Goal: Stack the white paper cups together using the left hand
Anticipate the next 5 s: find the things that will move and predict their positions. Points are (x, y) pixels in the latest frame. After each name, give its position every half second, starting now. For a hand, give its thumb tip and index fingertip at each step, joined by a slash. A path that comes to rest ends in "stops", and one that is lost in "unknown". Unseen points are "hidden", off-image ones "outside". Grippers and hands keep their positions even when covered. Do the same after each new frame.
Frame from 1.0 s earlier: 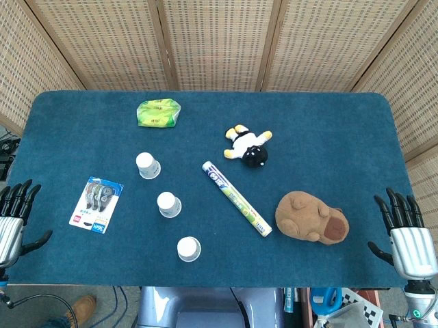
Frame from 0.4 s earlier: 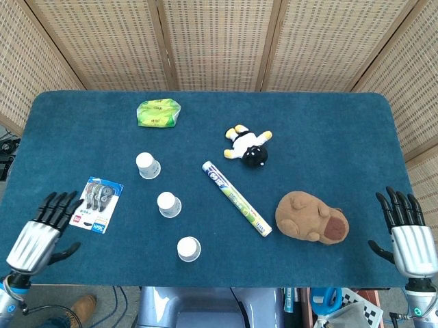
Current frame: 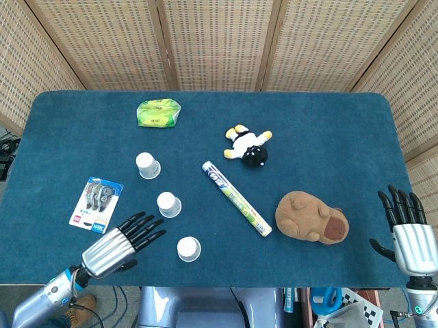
white paper cup: (189, 249) (189, 249) (192, 249) (176, 217) (159, 196) (164, 200) (168, 204) stops
left robot hand: (136, 262)/(166, 231) (172, 258)/(201, 234) (183, 254)/(202, 237) (166, 226)/(181, 205) (152, 205)/(164, 183) (156, 208)/(167, 187) (155, 205)/(174, 163) (134, 177)/(146, 133) (139, 176)/(147, 135) (147, 175)/(153, 148) (152, 173)/(155, 154)
right robot hand: (371, 240)/(379, 191) (374, 237)/(384, 189) (376, 237)/(387, 189) (374, 238)/(384, 189) (373, 238)/(383, 189) (374, 236)/(385, 189) (374, 237)/(385, 189) (377, 235)/(388, 186) (383, 232)/(396, 183) (385, 230)/(400, 182) (387, 230)/(401, 182)

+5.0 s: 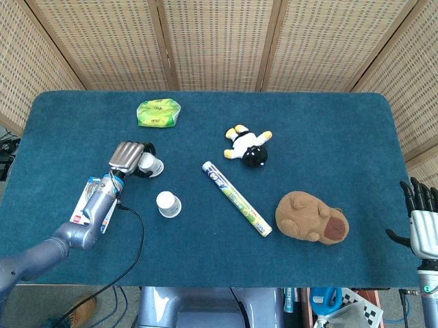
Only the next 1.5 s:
white paper cup: (151, 165) (151, 163) (150, 187) (158, 195)
left robot hand: (152, 173)/(155, 154) (151, 174)/(156, 152) (150, 198)/(157, 177) (156, 206)/(165, 185)

